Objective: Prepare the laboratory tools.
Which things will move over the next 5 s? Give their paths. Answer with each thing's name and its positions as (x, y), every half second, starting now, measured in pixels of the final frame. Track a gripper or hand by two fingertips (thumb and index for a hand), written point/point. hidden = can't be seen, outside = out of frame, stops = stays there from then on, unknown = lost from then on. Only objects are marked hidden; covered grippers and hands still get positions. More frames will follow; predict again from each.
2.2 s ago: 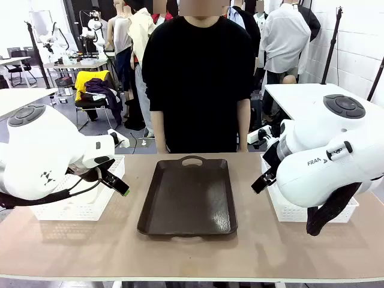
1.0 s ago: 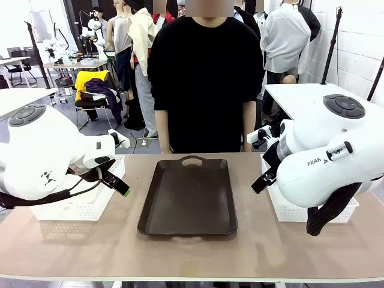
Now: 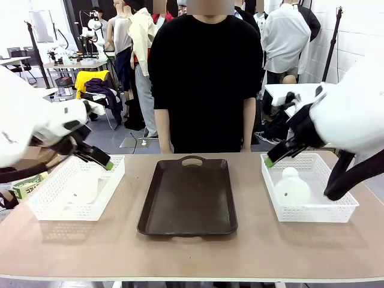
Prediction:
hand on the left: (173, 159)/(169, 168) (172, 159)/(168, 168) (170, 159)/(167, 168) (169, 159)/(166, 168) (166, 159)/(162, 168) (163, 159)/(159, 168) (161, 159)/(156, 169) (162, 159)/(159, 169) stops
hand on the right: (240, 157)/(243, 166) (240, 157)/(243, 166) (240, 157)/(243, 166) (239, 157)/(242, 166) (248, 146)/(257, 157) (257, 135)/(272, 147) (264, 127)/(283, 141) (264, 129)/(281, 147) (265, 130)/(280, 149) (264, 129)/(279, 148) (262, 130)/(276, 148)
robot's left gripper: (111, 168)/(91, 160) (73, 153)/(57, 153) (53, 151)/(37, 153) stops
robot's right gripper: (290, 157)/(268, 166) (322, 129)/(300, 133) (335, 125)/(316, 128) (334, 127)/(316, 130) (332, 128)/(314, 131) (331, 128)/(313, 131) (331, 128)/(313, 131) (331, 128)/(313, 131) (331, 128)/(313, 131) (334, 128)/(314, 129) (323, 136)/(294, 131)

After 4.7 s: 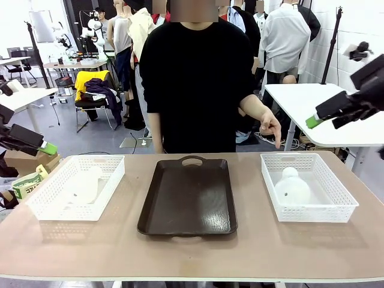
hand on the right: (263, 129)/(278, 148) (261, 130)/(275, 149) (258, 132)/(271, 150) (256, 133)/(269, 151) (255, 134)/(264, 151) (250, 139)/(253, 153) (237, 153)/(240, 163) (232, 155)/(234, 165) stops
robot's right gripper: (333, 127)/(308, 126) (321, 141)/(291, 137) (323, 149)/(294, 145) (320, 162)/(292, 157) (317, 172)/(289, 165) (317, 170)/(289, 164) (311, 170)/(285, 165) (309, 173)/(283, 168) (306, 179)/(281, 174) (301, 180)/(285, 177) (302, 181)/(288, 178)

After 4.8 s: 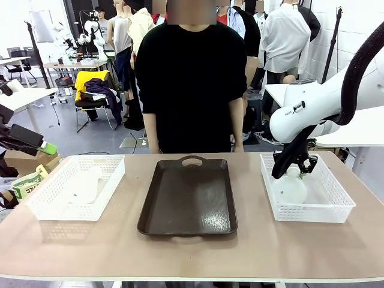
translucent conical flask: (290, 187) (290, 187) (290, 187) (290, 187) (290, 186) (292, 185) (295, 183) (299, 174) (291, 162) (265, 162) (233, 172)
hand on the left: (162, 159)/(158, 169) (162, 158)/(159, 167) (163, 156)/(160, 165) (165, 153)/(161, 159) (163, 138)/(162, 140) (162, 125)/(163, 127) (174, 135)/(166, 147) (174, 136)/(164, 149) (174, 135)/(165, 148) (173, 135)/(165, 146) (168, 133)/(163, 138)
robot's right gripper: (301, 180)/(287, 177) (302, 180)/(288, 178) (302, 180)/(288, 178) (302, 180)/(288, 178) (302, 180)/(288, 178) (303, 180)/(289, 177) (306, 178)/(291, 174) (310, 166)/(294, 162) (302, 148)/(286, 143) (263, 148)/(247, 144) (231, 158)/(216, 157)

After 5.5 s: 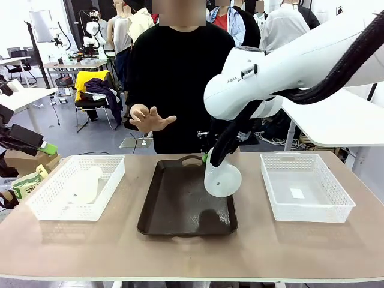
translucent conical flask: (221, 175) (218, 174) (218, 174) (218, 174) (218, 174) (218, 174) (218, 174) (218, 174) (216, 172) (210, 165) (207, 159)
hand on the left: (176, 118)/(154, 107) (173, 119)/(151, 110) (173, 122)/(151, 112) (174, 125)/(152, 114) (165, 128)/(158, 126) (165, 122)/(170, 143) (172, 131)/(164, 149) (174, 141)/(151, 157) (167, 136)/(154, 152) (162, 126)/(169, 141) (165, 132)/(171, 140)
robot's right gripper: (219, 162)/(205, 161) (218, 162)/(204, 160) (218, 162)/(204, 160) (218, 162)/(204, 160) (218, 162)/(204, 160) (218, 162)/(204, 160) (218, 162)/(204, 160) (218, 162)/(204, 160) (217, 162)/(204, 161) (197, 149)/(185, 148) (190, 147)/(183, 148)

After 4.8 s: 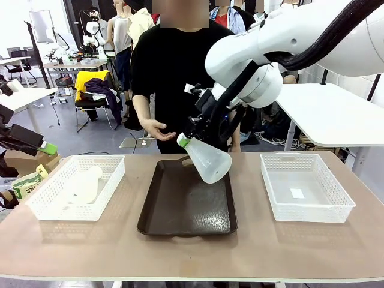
translucent conical flask: (207, 159) (207, 160) (205, 160) (195, 157) (187, 156) (185, 159) (186, 161) (187, 163) stops
hand on the left: (166, 125)/(175, 133) (163, 141)/(166, 150) (160, 154)/(157, 164) (159, 156)/(155, 165) (157, 157)/(153, 167) (158, 159)/(154, 168) stops
robot's right gripper: (192, 146)/(183, 146) (187, 146)/(183, 148) (187, 147)/(183, 149) (177, 144)/(176, 149) (168, 136)/(171, 144) (173, 143)/(177, 152) (178, 143)/(182, 153) (181, 143)/(184, 152) (181, 146)/(184, 154) (182, 146)/(184, 155) (185, 143)/(189, 156)

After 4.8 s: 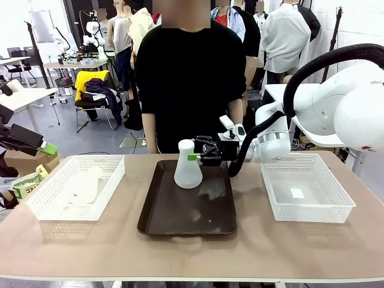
hand on the left: (160, 159)/(157, 169) (160, 159)/(157, 169) (161, 159)/(158, 169) (161, 159)/(158, 169) (161, 159)/(158, 169) (162, 157)/(158, 167) (163, 154)/(160, 164) (154, 142)/(150, 148) (139, 134)/(131, 138) (107, 137)/(91, 147) (110, 138)/(95, 149)
robot's right gripper: (184, 144)/(188, 156) (187, 141)/(190, 154) (190, 142)/(193, 155) (194, 141)/(196, 153) (193, 141)/(195, 154) (196, 139)/(197, 152) (223, 122)/(219, 134) (272, 115)/(261, 125) (293, 121)/(278, 127) stops

